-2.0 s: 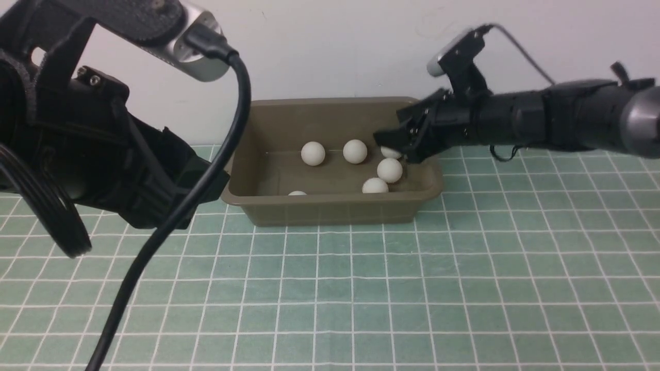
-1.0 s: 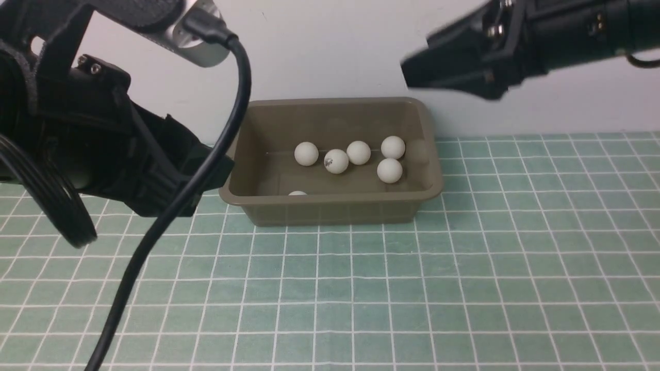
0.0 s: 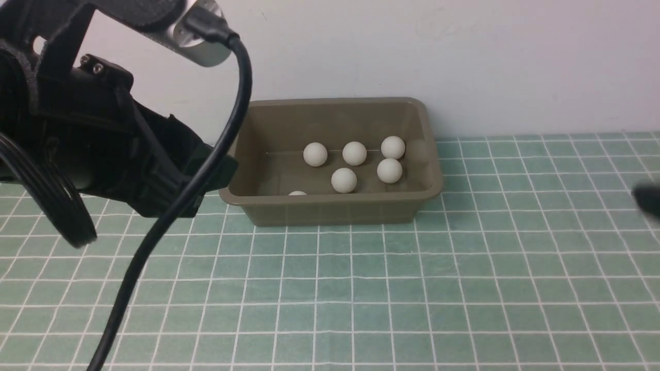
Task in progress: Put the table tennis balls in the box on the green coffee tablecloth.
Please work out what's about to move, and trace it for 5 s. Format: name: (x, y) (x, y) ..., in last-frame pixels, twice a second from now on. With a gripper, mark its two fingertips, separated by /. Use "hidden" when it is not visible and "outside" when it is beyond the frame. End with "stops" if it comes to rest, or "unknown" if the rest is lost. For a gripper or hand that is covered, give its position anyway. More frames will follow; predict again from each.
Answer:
robot's left gripper: (190, 146)/(227, 170) (198, 150)/(234, 174) (213, 152)/(248, 178) (215, 153)/(250, 178) (220, 154)/(256, 179) (229, 157)/(264, 180) (231, 157)/(267, 180) (247, 154)/(283, 174) (168, 156)/(202, 183) (16, 261)/(60, 264) outside/(22, 303)

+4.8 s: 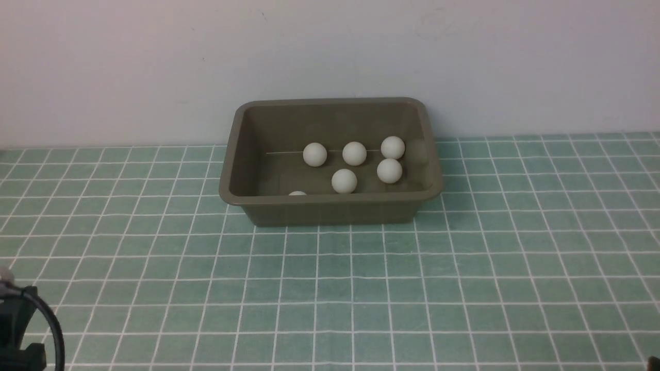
robot's left gripper: outside/(32, 288) outside/(24, 336) outside/(25, 348) outside/(8, 354) outside outside outside stops

